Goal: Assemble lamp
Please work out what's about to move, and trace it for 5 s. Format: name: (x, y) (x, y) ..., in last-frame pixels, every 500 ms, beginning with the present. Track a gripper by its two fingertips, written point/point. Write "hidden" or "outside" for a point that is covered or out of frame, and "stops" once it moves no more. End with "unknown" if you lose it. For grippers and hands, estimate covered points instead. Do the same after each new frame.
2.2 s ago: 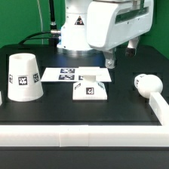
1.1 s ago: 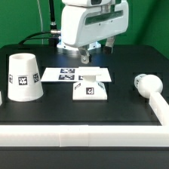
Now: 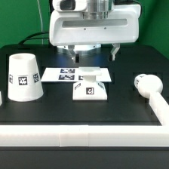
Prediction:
white square lamp base: (90, 86) (90, 86) (90, 86) (90, 86) (94, 87) (113, 96) (127, 109) (138, 115) (143, 115) stops
gripper: (78, 62)/(107, 60) (75, 67)/(104, 66) (75, 76)/(103, 75) (79, 76)/(100, 75) (79, 76)/(101, 75) (103, 86)/(126, 83) (113, 100)/(140, 97) (126, 107)/(155, 104) (132, 107)/(161, 104) (128, 108)/(166, 104) (130, 89)/(164, 86)

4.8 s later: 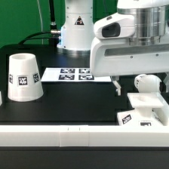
white lamp bulb: (148, 86) (148, 86) (148, 86) (148, 86) (148, 86) (148, 86) (147, 86) (146, 85) (146, 85) (145, 71) (147, 68)
gripper: (125, 95)/(161, 93) (140, 85)/outside (142, 86)/outside (140, 86)/outside (136, 85)/(166, 84) (135, 83)/(163, 82) (135, 86)/(162, 84) (134, 90)/(161, 88) (137, 89)/(160, 88) (135, 78)/(158, 74) (133, 67)/(158, 62)

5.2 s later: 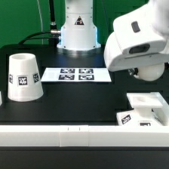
white lamp bulb: (148, 68) (143, 55) (141, 50) (141, 51) (147, 50) (148, 58) (149, 63) (148, 68) (148, 73) stops
gripper: (136, 72)/(162, 67) (128, 58)/(156, 52) (126, 55)/(155, 49) (126, 48)/(157, 44) (131, 44)/(163, 40) (134, 52)/(166, 49) (135, 59)/(166, 55) (134, 66)/(164, 63) (135, 68)/(165, 64) (132, 62)/outside (133, 61)/outside

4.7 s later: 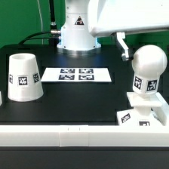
white lamp bulb: (148, 73) (148, 73) (148, 73) (148, 73) (146, 73) (144, 73) (145, 74) stops
gripper: (133, 59)/outside (129, 65)/(165, 60) (131, 67)/(167, 60) (133, 71)/(164, 65) (131, 72)/(161, 65) (129, 70)/(162, 67) (132, 68)/(161, 70) (138, 67)/(159, 71) (137, 66)/(163, 71) (132, 68)/(167, 68) (129, 70)/outside

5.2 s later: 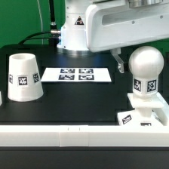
gripper: (129, 70)/(167, 63) (130, 72)/(163, 63) (138, 74)/(157, 64) (146, 75)/(149, 64) (153, 75)/(142, 65) (152, 75)/(138, 66) (150, 75)/(140, 67) (140, 75)/(147, 67) (136, 74)/(157, 68) (129, 73)/(158, 69) (127, 71)/(160, 71)

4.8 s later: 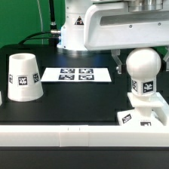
white lamp bulb: (144, 75) (144, 74) (147, 76) stops
gripper: (127, 72)/(160, 70) (129, 70)/(160, 72) (137, 70)/(162, 75) (143, 69)/(161, 76) (139, 67)/(167, 73) (135, 69)/outside (132, 71)/outside (133, 73)/(166, 65) (134, 75)/(159, 65) (143, 78)/(148, 67) (155, 76)/(140, 68)

